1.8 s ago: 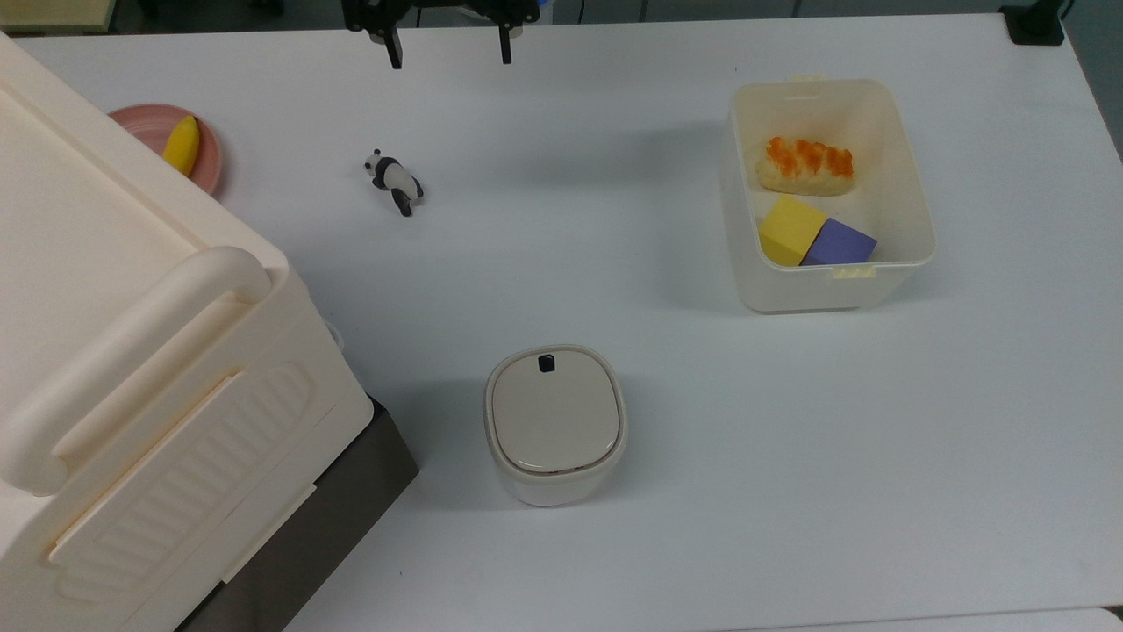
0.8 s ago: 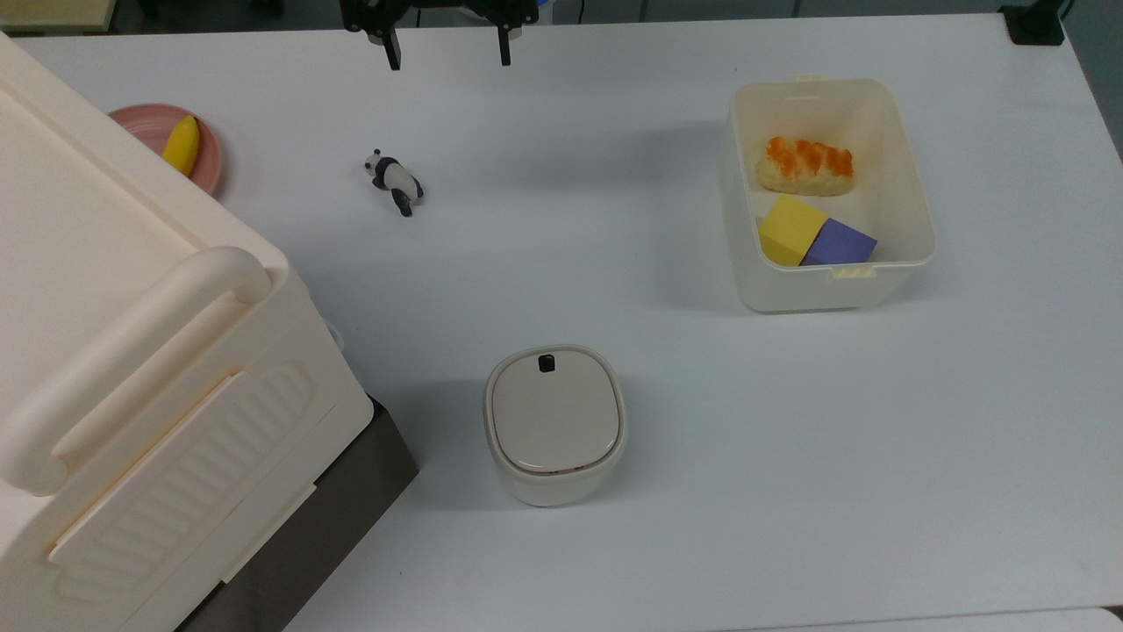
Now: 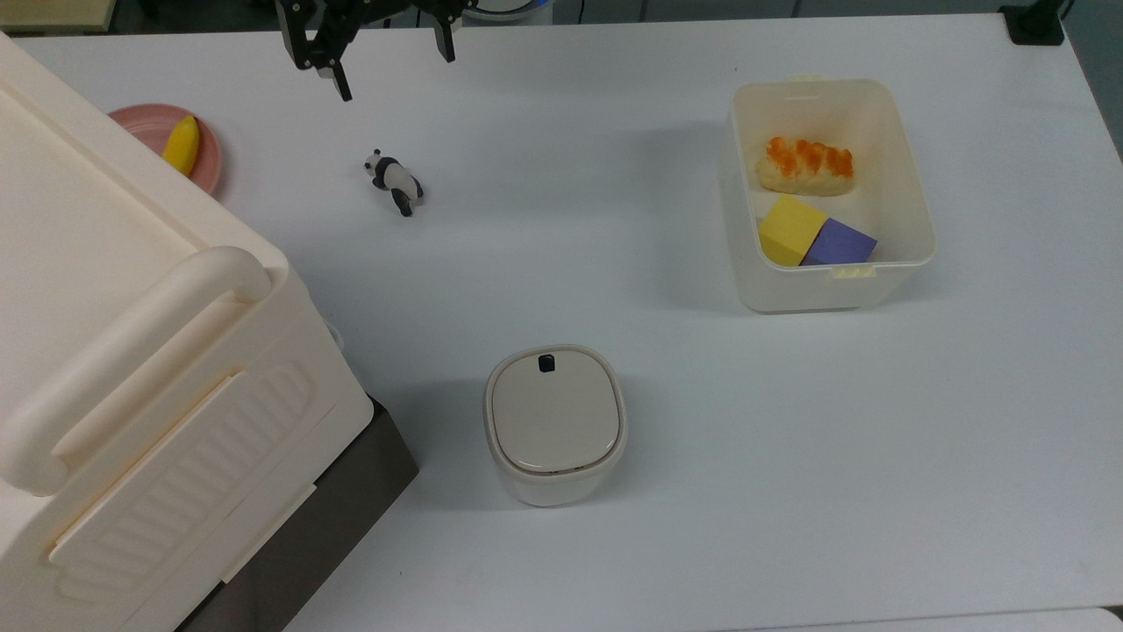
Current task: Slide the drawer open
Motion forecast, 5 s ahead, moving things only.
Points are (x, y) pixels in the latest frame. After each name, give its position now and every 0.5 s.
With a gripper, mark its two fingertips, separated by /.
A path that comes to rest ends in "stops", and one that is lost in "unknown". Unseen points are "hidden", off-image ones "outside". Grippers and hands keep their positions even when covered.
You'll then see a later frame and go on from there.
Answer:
gripper: (350, 93)/(444, 60) (339, 150)/(426, 110) (320, 191)/(403, 151) (292, 236)/(372, 197) (285, 263)/(365, 223) (283, 290)/(361, 249) (281, 297)/(359, 256) (285, 301)/(362, 260) (291, 306)/(361, 266) (290, 307)/(357, 270) (289, 307)/(348, 275)

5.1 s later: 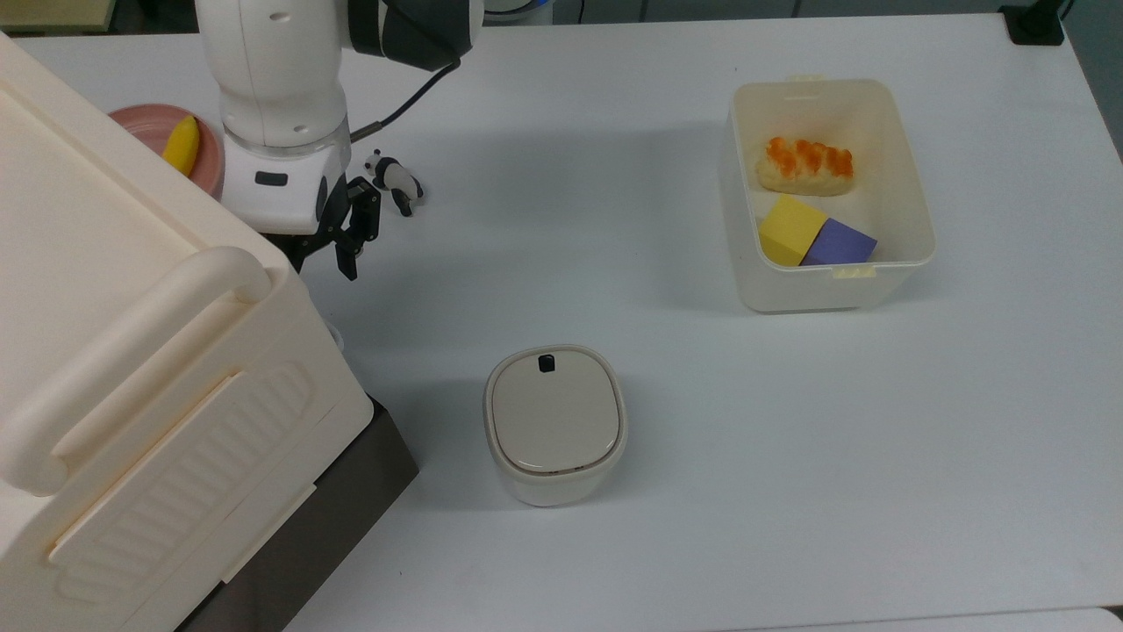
wooden drawer with white handle: (232, 370) (232, 370) (232, 370) (232, 370) (234, 368) (239, 363) (239, 363) (239, 363) (243, 359) (250, 352) (261, 341)
gripper: (290, 307)/(348, 276) (294, 309)/(344, 282) (292, 314)/(336, 290) (296, 313)/(332, 294) (300, 311)/(326, 297) (305, 308)/(319, 301) (308, 308)/(318, 302) (308, 308)/(318, 302) (310, 306)/(320, 301) (319, 298)/(329, 292) (332, 287)/(341, 282)

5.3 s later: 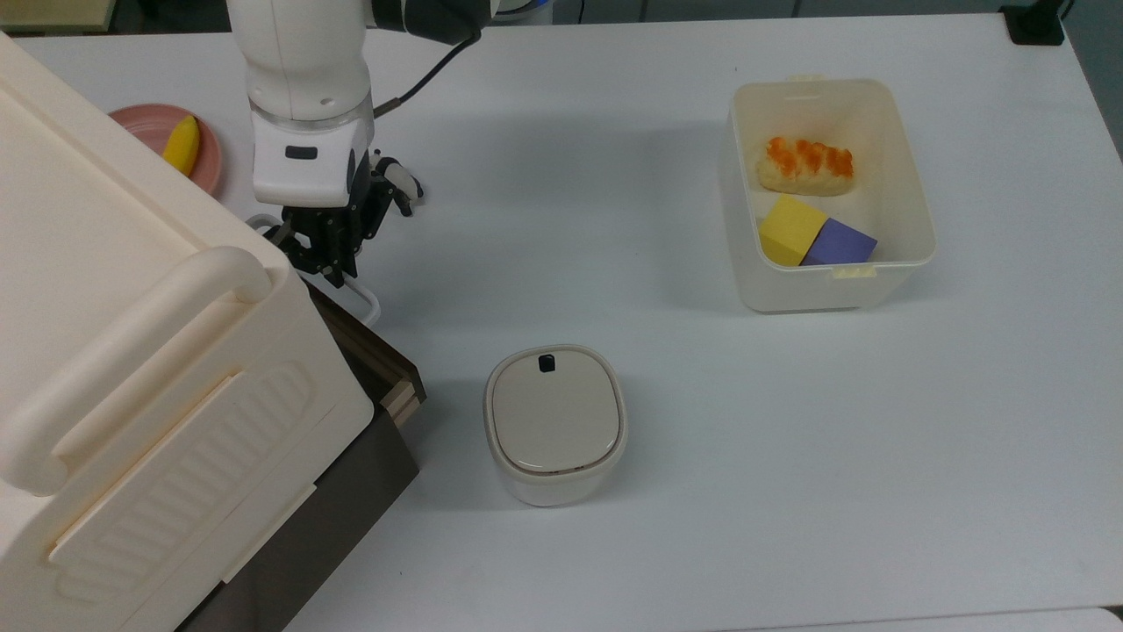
wooden drawer with white handle: (267, 334) (282, 318) (297, 304) stops
gripper: (338, 281)/(347, 276) (356, 264)/(364, 259) (370, 255)/(377, 250) (374, 254)/(382, 249) (375, 254)/(382, 249) (381, 256)/(391, 249) (385, 256)/(397, 247) (385, 237)/(417, 217) (421, 173)/(512, 145) (428, 105)/(526, 105) (401, 46)/(500, 55)

